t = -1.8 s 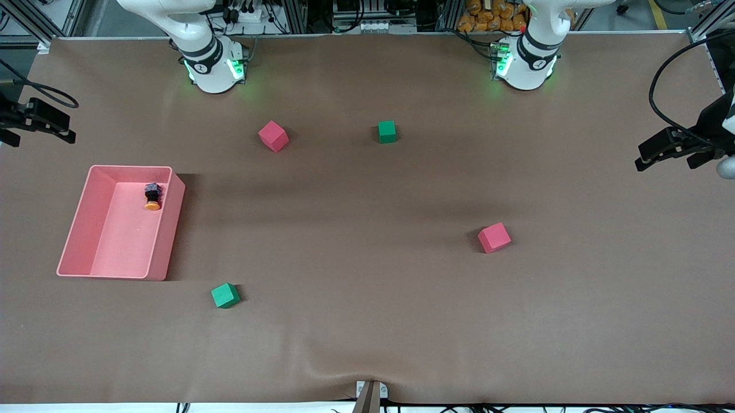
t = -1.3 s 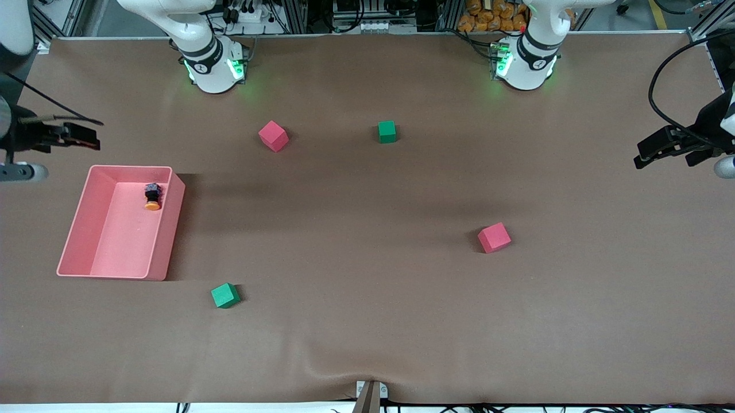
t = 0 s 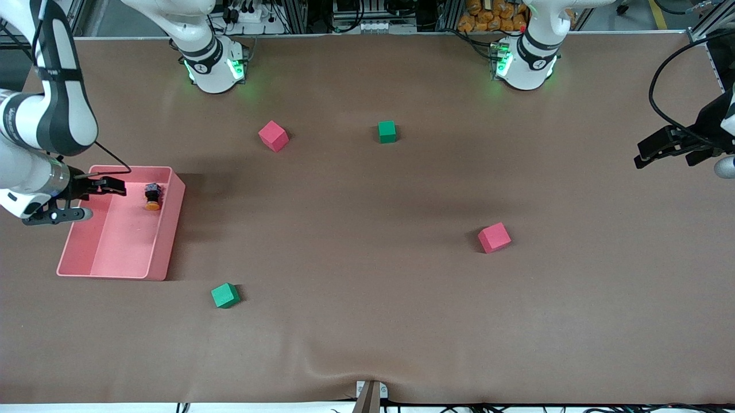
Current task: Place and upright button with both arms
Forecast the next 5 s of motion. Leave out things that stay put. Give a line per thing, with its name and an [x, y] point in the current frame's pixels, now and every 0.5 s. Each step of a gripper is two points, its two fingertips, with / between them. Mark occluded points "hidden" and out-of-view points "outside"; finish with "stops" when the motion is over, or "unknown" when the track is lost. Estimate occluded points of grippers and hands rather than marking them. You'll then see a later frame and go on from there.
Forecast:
black button with orange cap: [153, 196] [153, 196] [153, 196] [153, 196] [153, 196] [153, 196] [150, 198] [127, 199] [119, 201] [191, 213] [266, 225]
robot's right gripper: [88, 197]/[122, 192] [111, 196]/[142, 190] [119, 193]/[148, 188] [132, 198]/[160, 192] [136, 198]/[163, 192] [147, 197]/[159, 194] [143, 199]/[155, 196] [119, 200]/[133, 197] [112, 201]/[127, 198] [158, 221]/[172, 215] [251, 234]/[267, 228]

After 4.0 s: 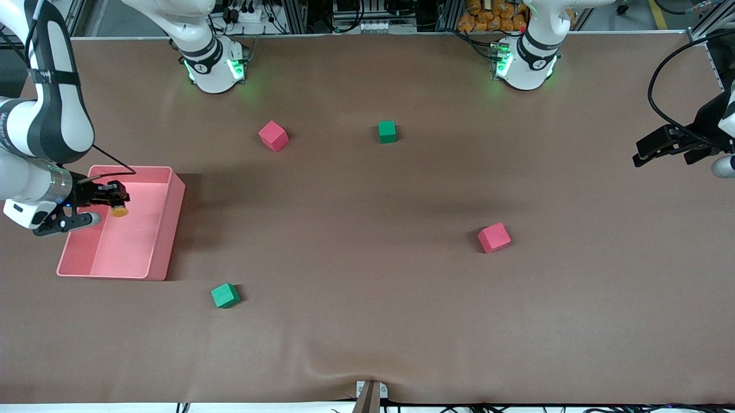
black button with orange cap: [118, 201] [193, 213] [268, 226] [317, 229] [349, 227] [375, 225] [378, 223] [381, 218] stops
robot's left gripper: [637, 164]/[684, 160] [637, 163]/[684, 160] [637, 163]/[684, 160] [637, 163]/[684, 160] [637, 163]/[684, 160] [636, 163]/[684, 161] [634, 163]/[682, 162] [632, 164]/[680, 162] [631, 164]/[679, 163] [623, 164]/[671, 164] [599, 173]/[644, 174]
robot's right gripper: [113, 202]/[127, 198] [160, 221]/[175, 216] [254, 234]/[269, 229] [324, 241]/[339, 239] [364, 222]/[378, 222] [365, 226]/[379, 227] [370, 221]/[383, 222] [375, 214]/[388, 216] [370, 211]/[395, 214] [367, 217]/[397, 221] [298, 223]/[332, 226]

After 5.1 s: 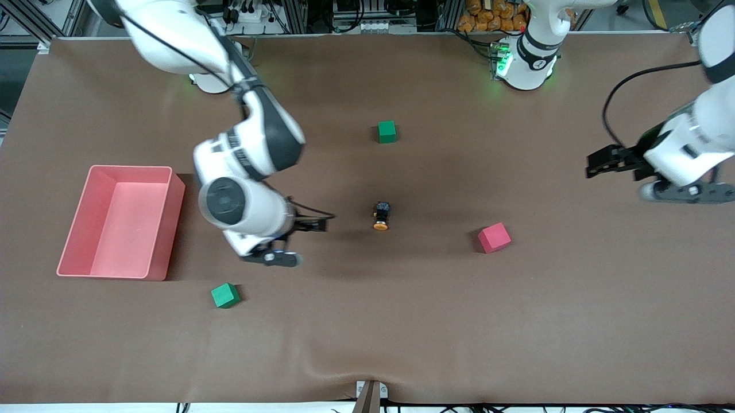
robot's left gripper: [590, 174]/[635, 176] [508, 182]/[547, 185] [429, 189]/[464, 192] [391, 196]/[424, 198] [370, 195]/[401, 199] [368, 205]/[397, 208] [368, 206]/[397, 208] [369, 206]/[396, 207] stops
robot's right gripper: [286, 223]/[320, 227] [187, 222]/[223, 223] [107, 203]/[147, 204] [39, 172]/[86, 166] [26, 137]/[75, 131] [40, 142]/[88, 138] [28, 146]/[76, 145] [17, 144]/[65, 144] stops

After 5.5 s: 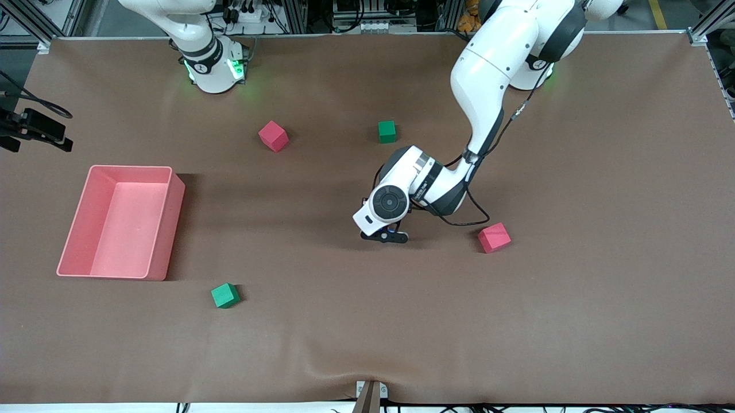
black button with orange cap: hidden hidden hidden hidden hidden [395, 230] [402, 224] [405, 219] [403, 212] stops
robot's left gripper: [379, 206]/[391, 207] [378, 210]/[391, 212] [393, 226]/[407, 226] [403, 235]/[417, 235] [391, 231]/[406, 227] [384, 227]/[396, 219] [392, 227]/[402, 217] [402, 227]/[411, 217] [398, 224]/[406, 214] stops

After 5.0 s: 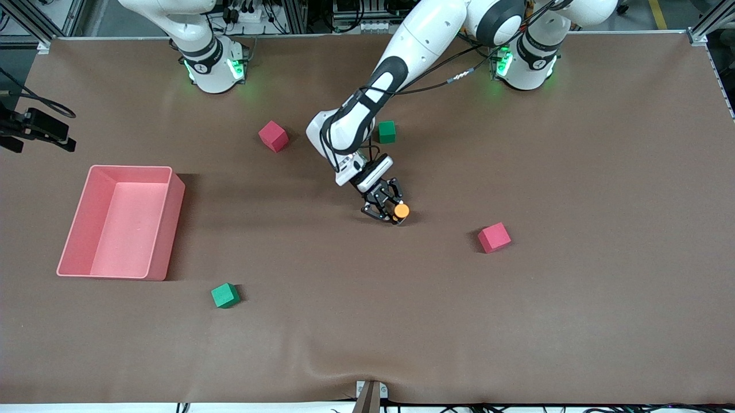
robot's left gripper: [396, 223]/[404, 214] [394, 223]/[403, 214] [395, 223]/[403, 214] [393, 224]/[404, 213] [383, 226]/[403, 206] [375, 210]/[397, 188] [376, 197]/[399, 174] [411, 217]/[440, 191] [460, 251]/[495, 228] [539, 270]/[582, 252] [572, 261]/[615, 246]
robot's right gripper: [24, 148]/[72, 147] [24, 148]/[72, 147] [24, 148]/[72, 147] [24, 148]/[72, 147] [24, 148]/[72, 147] [24, 148]/[72, 147] [24, 148]/[72, 147] [26, 148]/[74, 147] [34, 149]/[82, 147] stops

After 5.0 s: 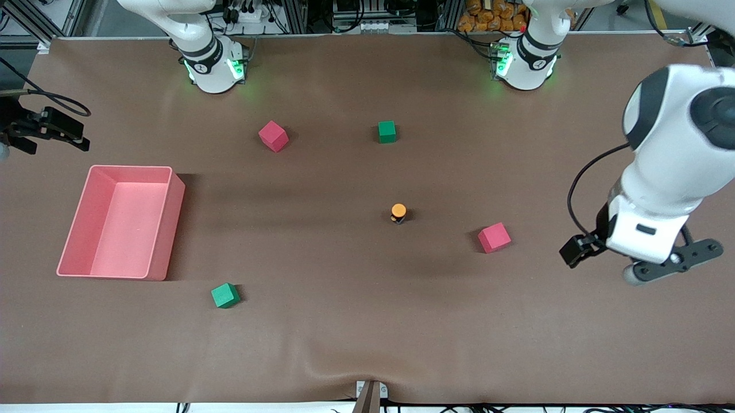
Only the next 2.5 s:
robot's left gripper: [572, 263]/[615, 247] [598, 211]/[643, 196] [623, 155]/[673, 145] [663, 133]/[713, 127] stops
robot's right gripper: [37, 149]/[86, 146] [37, 149]/[85, 146] [33, 148]/[82, 146] [26, 146]/[75, 144] [16, 142]/[66, 140] [15, 141]/[65, 140]

